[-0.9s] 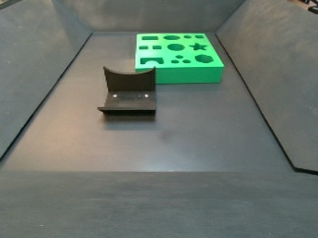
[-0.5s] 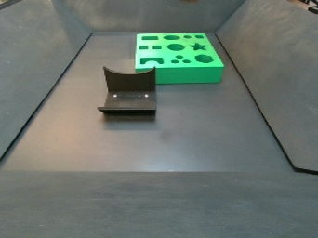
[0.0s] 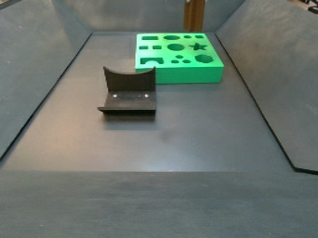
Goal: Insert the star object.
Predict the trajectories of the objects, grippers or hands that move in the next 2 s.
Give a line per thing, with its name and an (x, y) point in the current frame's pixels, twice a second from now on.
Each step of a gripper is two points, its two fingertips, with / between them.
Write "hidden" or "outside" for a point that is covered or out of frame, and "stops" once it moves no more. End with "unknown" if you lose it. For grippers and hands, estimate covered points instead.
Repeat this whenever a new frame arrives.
brown star peg: (195, 9) (199, 28) (201, 30) (203, 36) (204, 40)
robot gripper: (188, 2)/(206, 2) (193, 23)/(209, 23) (196, 24)/(213, 24) (198, 31)/(214, 31) (199, 36)/(215, 35)

